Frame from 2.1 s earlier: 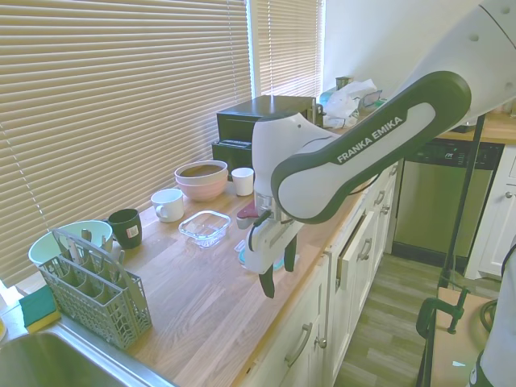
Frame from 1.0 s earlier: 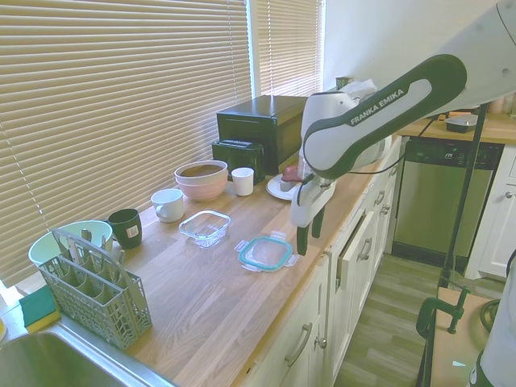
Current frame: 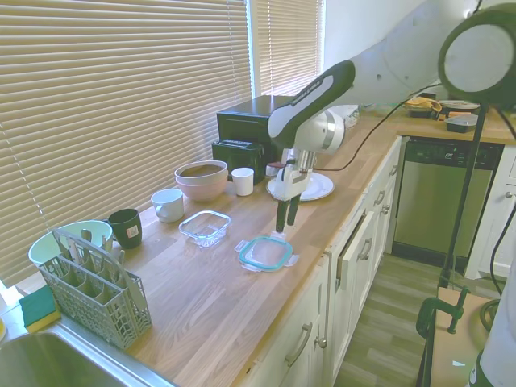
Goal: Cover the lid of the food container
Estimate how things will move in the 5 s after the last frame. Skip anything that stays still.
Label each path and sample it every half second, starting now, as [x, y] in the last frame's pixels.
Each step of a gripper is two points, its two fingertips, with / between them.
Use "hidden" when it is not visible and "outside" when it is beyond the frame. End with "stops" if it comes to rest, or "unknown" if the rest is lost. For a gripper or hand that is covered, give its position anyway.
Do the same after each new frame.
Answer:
clear lid with teal rim: [265, 253] [265, 253] [265, 253] [265, 254] [265, 254] [264, 256] [262, 259] [260, 262] [261, 261] [271, 245] [278, 221]
gripper: [288, 226]/[279, 233] [277, 233]/[267, 238] [270, 236]/[259, 241] [272, 238]/[261, 243] [278, 239]/[267, 244] [279, 239]/[268, 244] [281, 244]/[272, 248] [280, 249]/[275, 251] [275, 242]/[275, 242] [282, 220]/[282, 220] [288, 199]/[288, 199]

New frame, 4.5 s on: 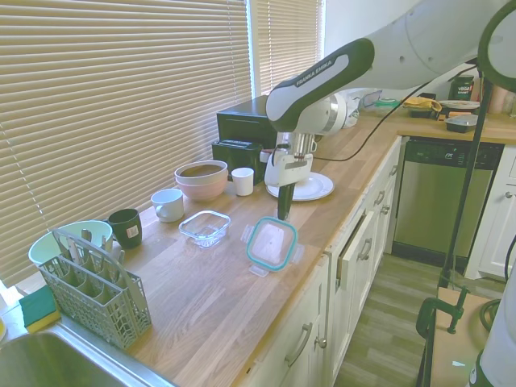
clear lid with teal rim: [272, 244] [278, 219] [282, 196] [268, 181] [251, 179] [240, 182] [236, 181] [233, 181] [231, 188] [227, 193] [219, 198]
gripper: [283, 218]/[283, 218] [288, 198]/[288, 198] [287, 169]/[287, 169] [271, 155]/[271, 155] [250, 157]/[250, 157] [236, 159]/[236, 159] [227, 161]/[227, 161] [232, 156]/[232, 156] [229, 162]/[229, 162] [223, 168]/[223, 168] [211, 176]/[211, 176]

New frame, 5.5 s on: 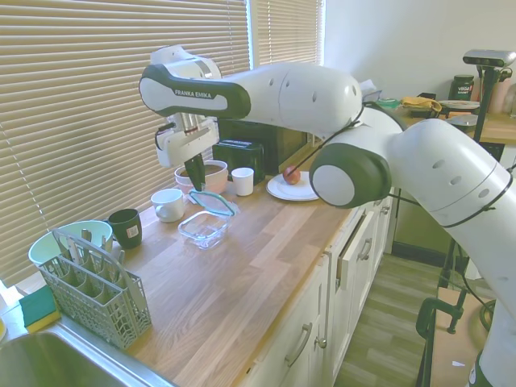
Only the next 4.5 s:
clear lid with teal rim: [213, 203] [207, 208] [205, 213] stops
gripper: [200, 186]/[200, 186] [192, 195]/[192, 195] [187, 208]/[187, 208] [182, 218]/[182, 218] [179, 227]/[179, 227] [182, 225]/[182, 225] [190, 220]/[186, 224] [195, 207]/[184, 219] [203, 196]/[185, 213] [222, 206]/[202, 223]

